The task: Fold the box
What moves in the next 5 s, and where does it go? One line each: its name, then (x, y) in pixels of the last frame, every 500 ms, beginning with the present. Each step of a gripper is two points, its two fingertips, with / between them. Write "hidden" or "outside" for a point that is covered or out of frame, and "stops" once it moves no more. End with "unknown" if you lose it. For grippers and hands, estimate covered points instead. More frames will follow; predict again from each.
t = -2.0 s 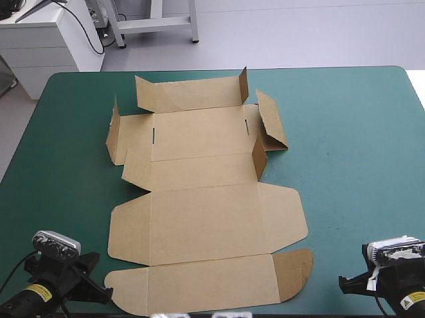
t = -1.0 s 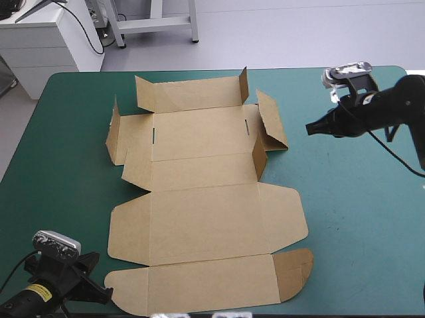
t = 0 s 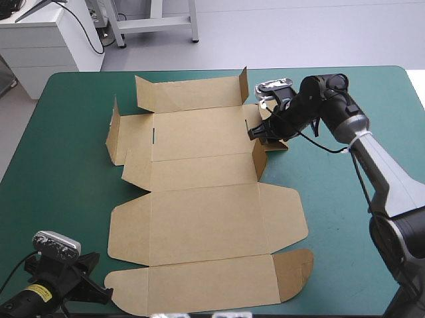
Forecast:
brown cardboard box: (206, 195) (206, 195) (208, 196) (219, 201) (225, 203) (218, 208) (213, 212) (210, 215) stops
left gripper: (89, 264)/(93, 265) (89, 264)/(93, 265) (89, 264)/(93, 265) (89, 264)/(93, 265) (89, 264)/(93, 265) (89, 264)/(93, 265) (89, 264)/(93, 265) (89, 264)/(93, 265) (89, 264)/(93, 265) (90, 261)/(94, 262) (86, 232)/(91, 233)
right gripper: (262, 144)/(279, 141) (253, 154)/(269, 150) (254, 159)/(264, 157) (260, 156)/(265, 155) (256, 150)/(260, 147) (234, 150)/(237, 147) (222, 151)/(223, 147) (220, 152)/(221, 147) (220, 151)/(222, 145) (263, 121)/(273, 112) (316, 132)/(332, 126)

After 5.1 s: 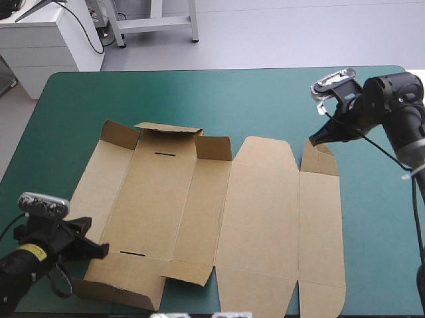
brown cardboard box: (208, 217) (208, 217) (208, 217) (208, 217) (208, 217) (208, 217) (208, 217) (208, 217) (209, 217) (207, 214) (208, 209)
left gripper: (85, 221)/(90, 223) (65, 169)/(71, 170) (63, 171)/(69, 177) (62, 174)/(68, 185) (69, 182)/(76, 191) (82, 193)/(91, 196) (93, 202)/(102, 200) (99, 203)/(103, 201) (101, 207)/(105, 205) (101, 198)/(106, 198) (115, 169)/(119, 171)
right gripper: (331, 140)/(348, 136) (355, 165)/(374, 165) (354, 163)/(373, 163) (352, 161)/(371, 161) stops

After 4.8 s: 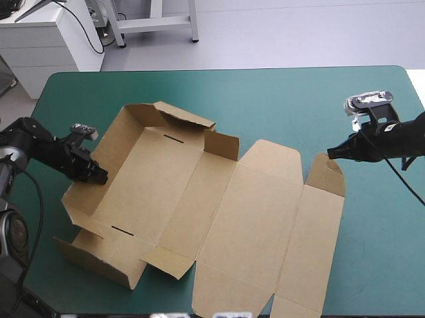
brown cardboard box: (204, 210) (214, 206) (223, 203) (234, 199) (241, 197) (241, 200) (242, 201) (242, 201) (240, 202) (236, 203) (235, 203)
left gripper: (101, 180)/(106, 182) (136, 150)/(140, 153) (171, 121)/(173, 125) (200, 107)/(201, 112) (211, 116)/(212, 120) (212, 123)/(212, 128) (212, 127)/(212, 132) stops
right gripper: (352, 159)/(371, 160) (352, 159)/(371, 160) (352, 159)/(371, 160) (353, 158)/(369, 159) (354, 150)/(366, 150) (353, 129)/(362, 129) (350, 111)/(356, 111) (330, 107)/(334, 107) (320, 121)/(324, 122) (312, 148)/(316, 149) (306, 158)/(309, 161)

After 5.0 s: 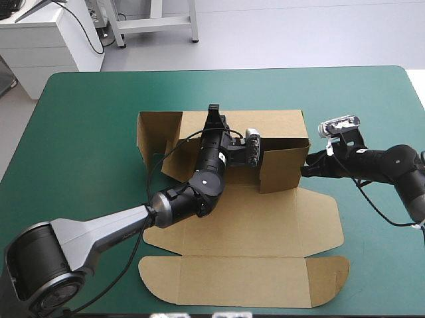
brown cardboard box: (235, 203) (236, 203) (236, 203) (237, 203) (238, 203) (240, 207) (241, 210) (243, 213) (246, 211) (243, 209) (237, 208)
left gripper: (215, 128)/(215, 133) (215, 128)/(215, 133) (214, 127)/(214, 132) (213, 127)/(213, 132) (213, 127)/(213, 131) (220, 126)/(221, 141) (227, 126)/(229, 151) (226, 125)/(230, 158) (102, 113)/(120, 124) (62, 124)/(83, 128) (60, 143)/(78, 147)
right gripper: (306, 158)/(309, 162) (298, 166)/(307, 158) (291, 160)/(300, 153) (283, 155)/(293, 149) (276, 149)/(286, 144) (277, 149)/(285, 145) (277, 150)/(285, 145) (278, 149)/(285, 145) (289, 145)/(295, 141) (282, 141)/(289, 138) (269, 137)/(277, 135)

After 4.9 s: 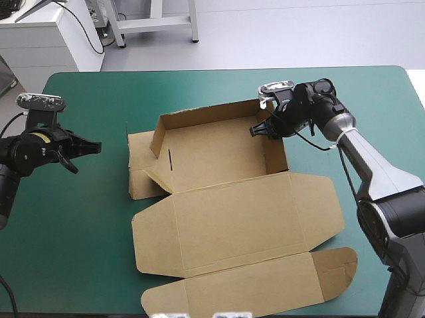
brown cardboard box: (237, 208) (235, 205) (234, 203) (234, 203) (238, 206) (244, 188) (249, 154) (246, 146) (234, 169) (217, 161) (210, 166)
left gripper: (60, 143)/(78, 146) (60, 145)/(79, 148) (61, 147)/(80, 151) (61, 148)/(80, 152) (61, 148)/(80, 152) (69, 146)/(82, 146) (91, 135)/(98, 136) (107, 114)/(110, 118) (111, 114)/(114, 118) (115, 125)/(117, 129) (122, 130)/(124, 134)
right gripper: (269, 138)/(276, 136) (273, 127)/(286, 124) (272, 127)/(287, 123) (267, 140)/(279, 136) (269, 145)/(276, 142) (281, 129)/(288, 127) (305, 101)/(312, 98) (311, 90)/(318, 88) (289, 104)/(297, 102) (274, 105)/(281, 103) (261, 108)/(268, 106)

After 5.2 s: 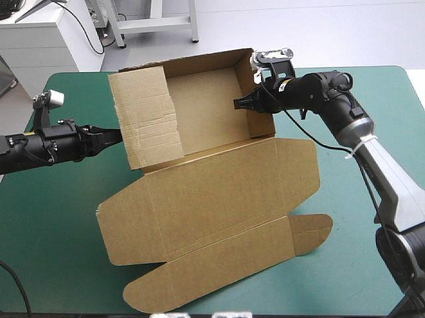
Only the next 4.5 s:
brown cardboard box: (207, 170) (206, 172) (205, 176) (200, 178) (199, 179) (203, 179) (208, 177) (211, 175) (212, 199) (210, 212)
left gripper: (126, 133)/(127, 136) (128, 130)/(129, 136) (130, 129)/(131, 135) (126, 141)/(133, 143) (124, 149)/(137, 147) (123, 151)/(139, 149) (126, 148)/(136, 147) (139, 132)/(146, 132) (154, 147)/(160, 147) (157, 158)/(163, 158)
right gripper: (255, 110)/(262, 108) (250, 113)/(257, 110) (245, 116)/(252, 113) (238, 116)/(244, 114) (236, 117)/(243, 114) (239, 118)/(245, 115) (245, 118)/(252, 116) (260, 123)/(267, 121) (265, 146)/(272, 144) (263, 159)/(269, 158)

